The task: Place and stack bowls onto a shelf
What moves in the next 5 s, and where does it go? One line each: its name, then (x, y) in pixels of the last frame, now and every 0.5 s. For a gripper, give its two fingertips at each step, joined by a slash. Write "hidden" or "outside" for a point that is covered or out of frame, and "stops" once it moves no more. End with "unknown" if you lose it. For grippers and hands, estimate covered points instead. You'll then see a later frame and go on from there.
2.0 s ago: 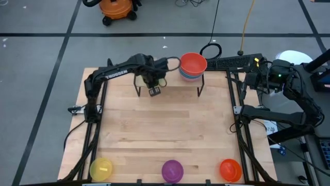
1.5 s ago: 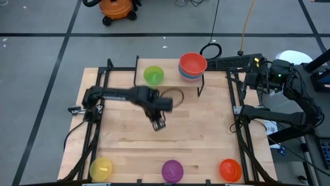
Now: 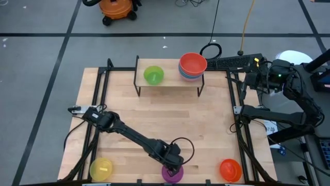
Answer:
purple bowl: (172, 172) (174, 172) (174, 165) (172, 154) (166, 121) (159, 87) (154, 69) (154, 71) (155, 76) stops
robot's left gripper: (169, 160)/(170, 162) (169, 160)/(170, 162) (169, 157)/(169, 158) (168, 145)/(168, 145) (165, 110)/(165, 110) (154, 74)/(154, 74) (147, 61)/(147, 61) (148, 66)/(148, 66) (150, 68)/(150, 69) (149, 65)/(150, 66) (152, 73)/(153, 74)

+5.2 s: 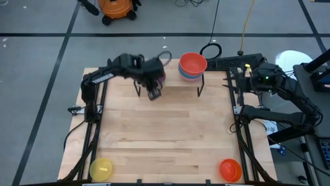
robot's left gripper: (156, 84)/(156, 86) (157, 111)/(157, 112) (152, 129)/(153, 130) (144, 144)/(145, 146) (125, 157)/(126, 157) (115, 167)/(117, 167) (110, 163)/(111, 164) (111, 170)/(112, 170) (109, 171)/(112, 171) (110, 171)/(113, 171) (112, 168)/(113, 169)
robot's right gripper: (222, 84)/(222, 79) (226, 99)/(226, 95) (232, 111)/(232, 107) (225, 114)/(224, 111) (219, 113)/(218, 110) (217, 112)/(215, 109) (215, 111)/(213, 108) (213, 110)/(211, 106) stops

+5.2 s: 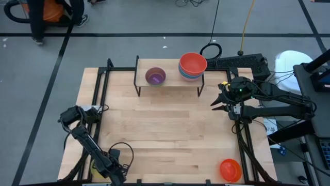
yellow bowl: (101, 166) (118, 135) (134, 103) (146, 68) (152, 70) (154, 74) (153, 74) stops
robot's left gripper: (113, 167)/(113, 167) (128, 150)/(128, 150) (145, 111)/(145, 111) (154, 75)/(154, 75) (159, 79)/(159, 79) (160, 81)/(160, 81) (159, 79)/(159, 79) (158, 78)/(158, 78) stops

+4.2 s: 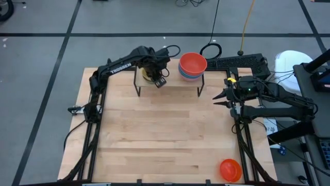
small orange bowl: (230, 171) (230, 171) (230, 171) (230, 171) (230, 171) (230, 171) (230, 171) (230, 171) (230, 171) (229, 168) (221, 157)
robot's left gripper: (155, 78)/(157, 79) (155, 78)/(156, 80) (156, 79)/(156, 80) (156, 75)/(157, 77) (158, 81)/(159, 84) (158, 92)/(159, 94) (158, 94)/(159, 96) (158, 94)/(159, 96) (158, 94)/(159, 96) (158, 96)/(159, 98) (158, 97)/(159, 99)
robot's right gripper: (213, 103)/(213, 100) (213, 103)/(213, 99) (213, 103)/(213, 99) (213, 103)/(213, 99) (220, 108)/(220, 105) (232, 127)/(231, 124) (232, 140)/(232, 138) (230, 151)/(229, 148) (228, 161)/(226, 157) (224, 164)/(223, 161) (223, 161)/(223, 161)

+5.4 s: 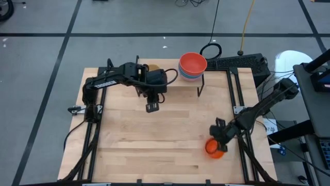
small orange bowl: (215, 148) (203, 121) (189, 90) (172, 76) (155, 65) (154, 67) (155, 69) (155, 70) (154, 71) stops
robot's left gripper: (158, 97)/(158, 100) (148, 87)/(148, 91) (138, 79)/(138, 82) (133, 75)/(134, 79) (121, 65)/(123, 69) (119, 62)/(121, 65) (119, 61)/(120, 64) (119, 61)/(120, 64) (117, 61)/(119, 64) (97, 58)/(98, 61) (76, 57)/(78, 61)
robot's right gripper: (213, 140)/(213, 140) (203, 112)/(203, 112) (193, 78)/(193, 78) (170, 64)/(170, 64) (156, 54)/(156, 54) (155, 56)/(155, 56) (155, 58)/(155, 58) (154, 60)/(154, 59) (157, 59)/(157, 56) (186, 63)/(186, 59) (231, 64)/(231, 59)

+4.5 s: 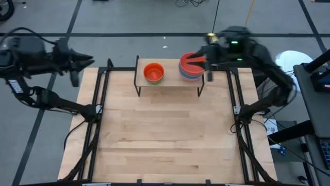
robot's left gripper: (97, 58)/(98, 61) (76, 57)/(78, 61) (55, 62)/(56, 65) (56, 79)/(57, 82) (52, 93)/(52, 96) (51, 106)/(52, 109) (66, 103)/(67, 107) (96, 95)/(96, 98) (116, 93)/(116, 96) (124, 97)/(123, 100) (128, 99)/(128, 102)
robot's right gripper: (186, 63)/(186, 59) (231, 64)/(231, 59) (270, 78)/(270, 74) (288, 86)/(288, 82) (288, 89)/(289, 86) (281, 94)/(281, 91) (255, 97)/(255, 93) (230, 96)/(231, 93) (216, 97)/(216, 94) (209, 100)/(209, 98) (208, 101)/(208, 98)

